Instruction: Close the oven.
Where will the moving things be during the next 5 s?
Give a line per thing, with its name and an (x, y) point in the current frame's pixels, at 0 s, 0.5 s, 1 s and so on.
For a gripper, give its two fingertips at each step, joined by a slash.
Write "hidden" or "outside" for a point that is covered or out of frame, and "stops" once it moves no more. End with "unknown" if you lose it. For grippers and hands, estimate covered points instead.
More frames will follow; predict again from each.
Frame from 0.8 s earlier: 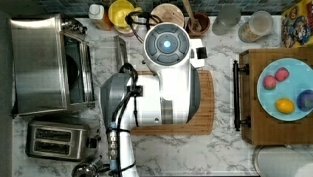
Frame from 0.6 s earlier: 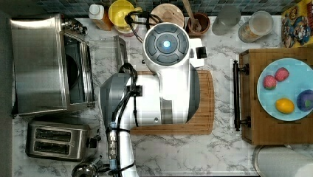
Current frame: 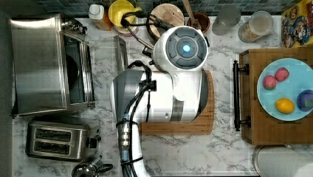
gripper: (163, 60)/(159, 58) (147, 59)/(143, 59) (143, 74)/(140, 73) (143, 76)/(140, 76) (142, 65)/(139, 65) (131, 67)/(128, 67) (130, 67)/(127, 67) (130, 71)/(127, 70) (130, 70)/(127, 70) (125, 70)/(122, 70) (117, 67)/(113, 68)

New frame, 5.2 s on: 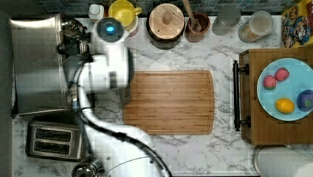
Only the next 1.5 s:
gripper: (104, 64)/(100, 65) (70, 73)/(66, 75) (74, 69)/(70, 71) (76, 69)/(72, 70)

